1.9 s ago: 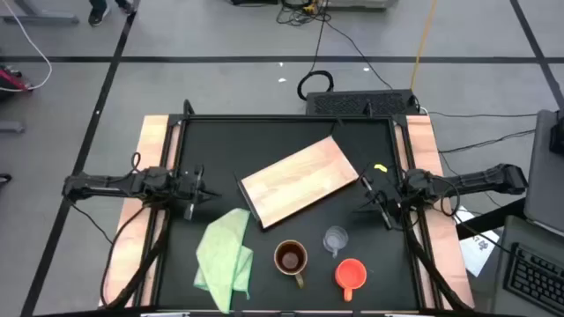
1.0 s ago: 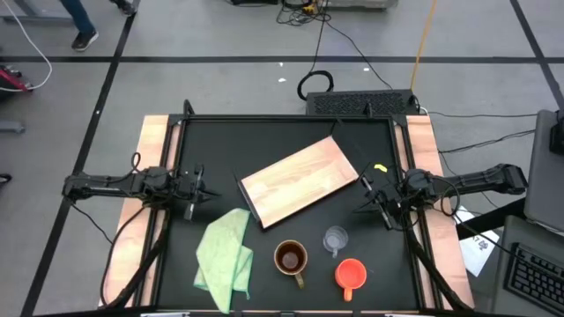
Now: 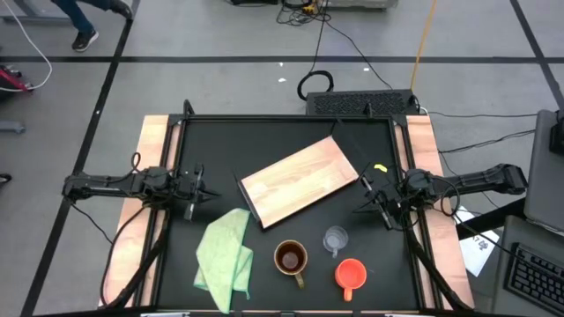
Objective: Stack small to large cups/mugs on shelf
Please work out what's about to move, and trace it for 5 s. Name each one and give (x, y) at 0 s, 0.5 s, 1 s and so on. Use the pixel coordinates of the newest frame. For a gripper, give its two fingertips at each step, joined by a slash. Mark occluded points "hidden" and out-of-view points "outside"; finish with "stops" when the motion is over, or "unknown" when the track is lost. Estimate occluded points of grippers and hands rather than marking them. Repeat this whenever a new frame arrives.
right gripper: (352, 210)/(353, 212) (352, 210)/(353, 212) (352, 210)/(353, 212) (352, 210)/(353, 212) (352, 210)/(353, 212) (352, 210)/(353, 212) (355, 209)/(355, 211) (344, 207)/(345, 209) (328, 206)/(329, 208) (311, 213)/(312, 215) (297, 224)/(298, 226)

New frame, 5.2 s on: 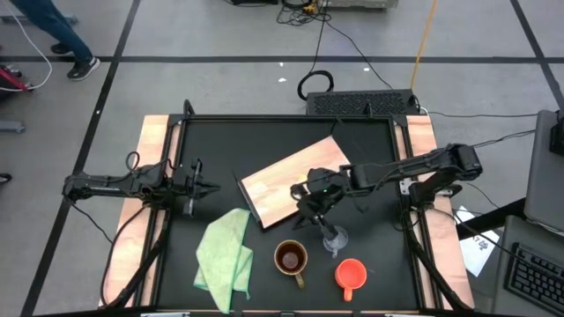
brown ceramic mug: (291, 259) (291, 259) (291, 259) (291, 259) (291, 259) (291, 259) (291, 259) (293, 258) (294, 255) (293, 247) (294, 242)
right gripper: (292, 228)/(293, 230) (288, 236)/(293, 240) (285, 237)/(297, 245) (284, 236)/(299, 246) (284, 238)/(297, 248) (285, 241)/(296, 250) (286, 242)/(295, 250) (287, 241)/(293, 248) (288, 238)/(292, 243) (287, 228)/(290, 232) (287, 220)/(291, 224)

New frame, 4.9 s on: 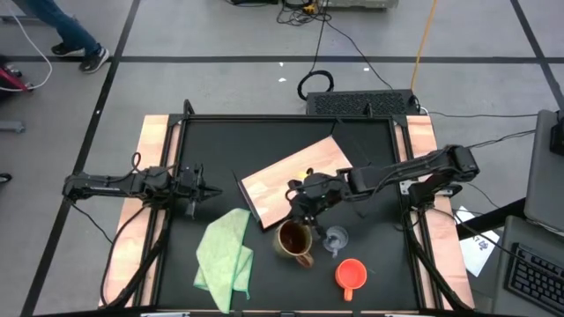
brown ceramic mug: (293, 241) (300, 243) (313, 235) (307, 227) (295, 213) (290, 202) (285, 193) (282, 192) (279, 194) (278, 198) (276, 199)
right gripper: (285, 220)/(289, 224) (295, 220)/(299, 224) (308, 211)/(311, 215) (303, 204)/(306, 208) (291, 192)/(294, 196) (285, 183)/(288, 187) (280, 175)/(282, 179) (276, 173)/(279, 178) (273, 175)/(277, 180) (272, 180)/(276, 186) (270, 182)/(275, 187)

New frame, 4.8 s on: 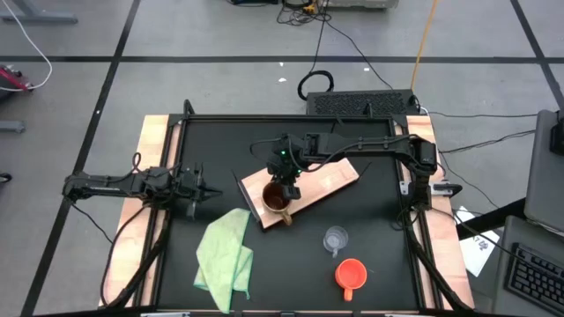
right gripper: (271, 181)/(274, 187) (269, 182)/(275, 189) (268, 178)/(275, 186) (271, 173)/(278, 179) (297, 177)/(299, 180) (319, 195)/(320, 197) (331, 201)/(332, 202) (340, 203)/(341, 204) stops

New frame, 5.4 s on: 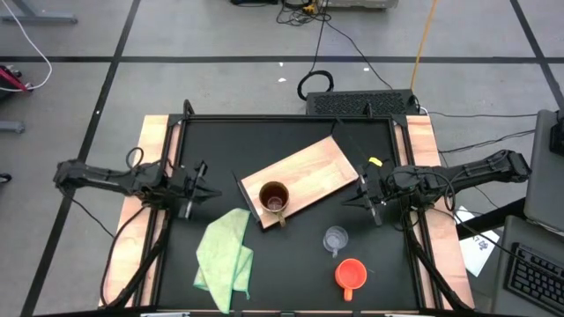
left gripper: (222, 193)/(222, 195) (240, 213)/(239, 215) (247, 220)/(246, 223) (251, 220)/(250, 222) (267, 223)/(266, 226) (285, 234)/(284, 237) (295, 245)/(294, 247) (296, 247)/(295, 249) (299, 254)/(297, 255) (301, 260)/(300, 262) (274, 237)/(273, 239)

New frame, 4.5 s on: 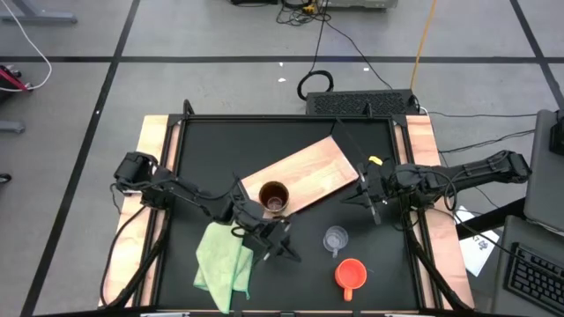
left gripper: (301, 260)/(300, 262) (274, 237)/(273, 239) (251, 218)/(250, 220) (244, 212)/(243, 215) (240, 208)/(240, 210) (238, 205)/(238, 208) (235, 201)/(235, 203) (231, 201)/(231, 203) stops
right gripper: (340, 201)/(341, 203) (340, 201)/(341, 203) (340, 201)/(341, 203) (340, 201)/(341, 203) (340, 202)/(341, 203) (342, 203)/(343, 204) (347, 207)/(347, 209) (352, 213)/(353, 215) (357, 220)/(358, 222) (354, 240)/(356, 242) (359, 242)/(361, 245)

